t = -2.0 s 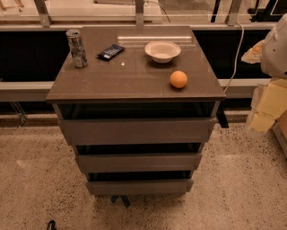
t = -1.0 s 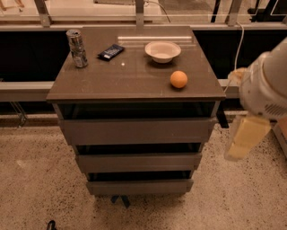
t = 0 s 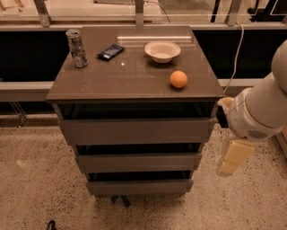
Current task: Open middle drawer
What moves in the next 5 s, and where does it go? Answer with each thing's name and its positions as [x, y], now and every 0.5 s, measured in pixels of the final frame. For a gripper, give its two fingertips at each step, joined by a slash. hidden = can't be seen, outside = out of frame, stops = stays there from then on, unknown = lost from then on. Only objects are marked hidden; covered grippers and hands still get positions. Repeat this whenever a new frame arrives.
robot gripper: [218, 102]/[222, 174] [214, 126]/[216, 195] [218, 139]/[215, 206] [200, 150]/[195, 212] [182, 161]/[175, 218] [169, 168]/[161, 222] [164, 165]/[158, 220] [158, 160]/[156, 212] [158, 155]/[157, 203] [159, 150]/[157, 195] [159, 144]/[157, 186]

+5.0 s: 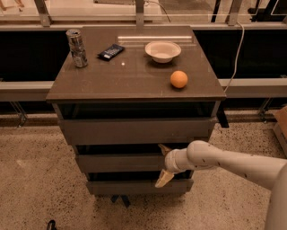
grey drawer: [139, 158] [139, 158] [139, 159] [139, 160] [139, 160] [139, 160] [139, 160] [139, 160] [139, 164] [139, 168] [139, 168]
robot gripper: [159, 144]/[157, 186] [157, 149]/[155, 174] [156, 150]/[153, 171] [156, 153]/[154, 178] [156, 152]/[156, 187] [155, 150]/[156, 185] [155, 149]/[155, 183] [153, 152]/[154, 174] [153, 162]/[154, 174] [154, 165]/[157, 183] [155, 151]/[165, 193]

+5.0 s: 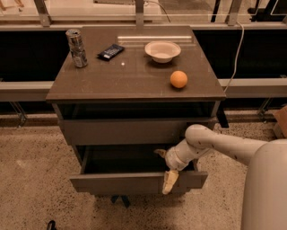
grey drawer: [139, 168] [139, 168] [139, 168] [139, 168] [139, 168] [139, 171] [139, 175] stops
robot gripper: [155, 151]/[165, 193] [154, 151]/[163, 192] [155, 154]/[163, 196] [157, 160]/[163, 198] [154, 169]/[159, 192] [153, 174]/[157, 188] [153, 183]/[157, 192] [153, 186]/[156, 193] [153, 187]/[156, 195] [150, 182]/[160, 204] [149, 171]/[169, 213]

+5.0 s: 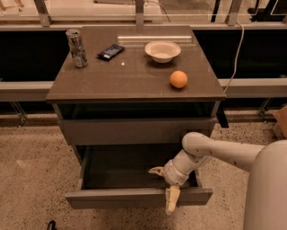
robot gripper: [149, 171]/[169, 213] [151, 174]/[165, 207] [154, 172]/[163, 199] [158, 163]/[170, 200] [158, 166]/[164, 190] [158, 172]/[160, 180] [156, 178]/[158, 181] [153, 182]/[154, 184] [151, 187]/[153, 190] [151, 192]/[153, 195] [155, 194]/[157, 198]

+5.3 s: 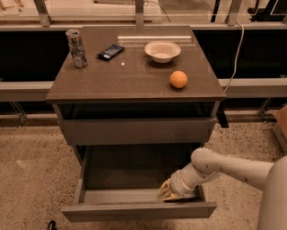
robot gripper: [158, 196]/[160, 199] [156, 193]/[158, 197] [153, 188]/[155, 191] [150, 188]/[151, 191] [147, 191]/[149, 194] [146, 196]/[148, 199] [146, 201]/[149, 205] [147, 200]/[150, 204] [151, 195]/[153, 199] [152, 192]/[155, 197] [154, 190]/[157, 195]

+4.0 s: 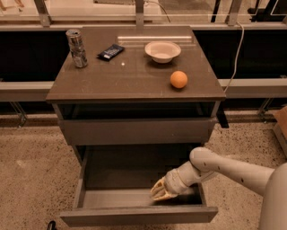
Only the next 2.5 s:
robot gripper: [151, 195]/[153, 199] [152, 192]/[155, 197] [154, 190]/[157, 195] [154, 188]/[158, 195] [151, 178]/[161, 207] [155, 172]/[168, 215]

